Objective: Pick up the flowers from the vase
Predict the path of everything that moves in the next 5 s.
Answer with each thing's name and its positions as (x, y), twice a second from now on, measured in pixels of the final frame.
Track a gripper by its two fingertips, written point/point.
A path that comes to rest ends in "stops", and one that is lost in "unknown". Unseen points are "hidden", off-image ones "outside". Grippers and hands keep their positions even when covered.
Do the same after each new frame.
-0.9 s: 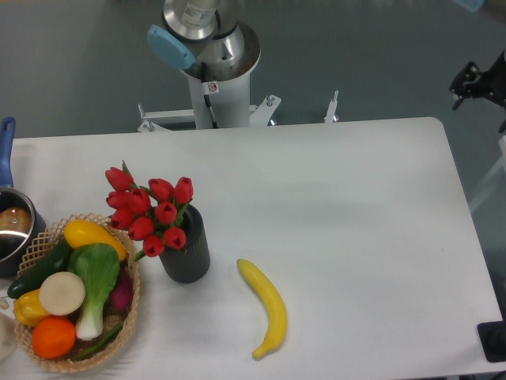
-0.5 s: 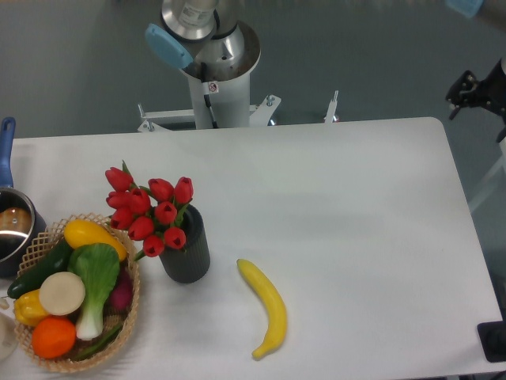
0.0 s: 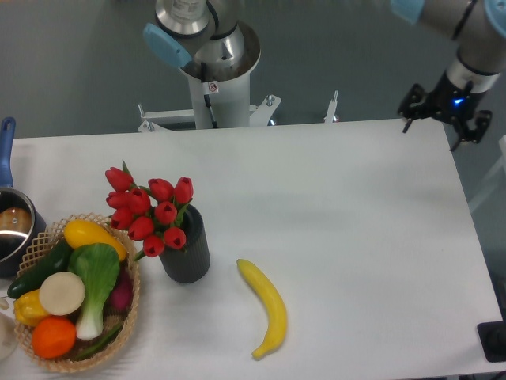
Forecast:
red tulip bouquet: (153, 216) (153, 216) (153, 216) (153, 216) (153, 216) (153, 216) (148, 212) (143, 206) (146, 198) (155, 184) (168, 169)
gripper: (447, 149)/(404, 132) (392, 168)/(349, 156) (321, 194)/(279, 172) (257, 209)/(219, 180) (215, 215)/(181, 183) (193, 222)/(159, 189) (169, 218)/(152, 201) (162, 210)/(162, 210) (163, 205)/(163, 205) (172, 191)/(172, 191) (179, 178)/(179, 178)

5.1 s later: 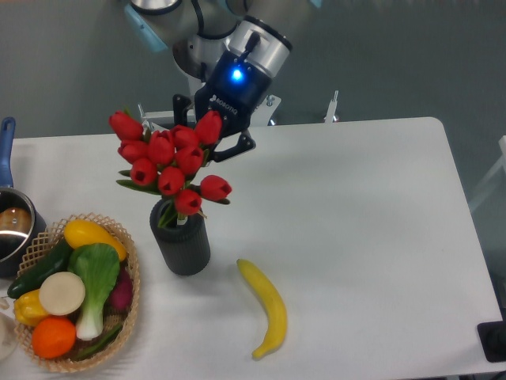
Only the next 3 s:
red tulip bouquet: (174, 165) (205, 154) (232, 148) (267, 147) (320, 157) (371, 174) (397, 177)
gripper: (183, 176)/(183, 176) (207, 162)/(207, 162) (228, 156)/(228, 156) (253, 154)/(253, 154) (321, 166)/(321, 166) (377, 170)/(377, 170) (414, 167)/(414, 167)

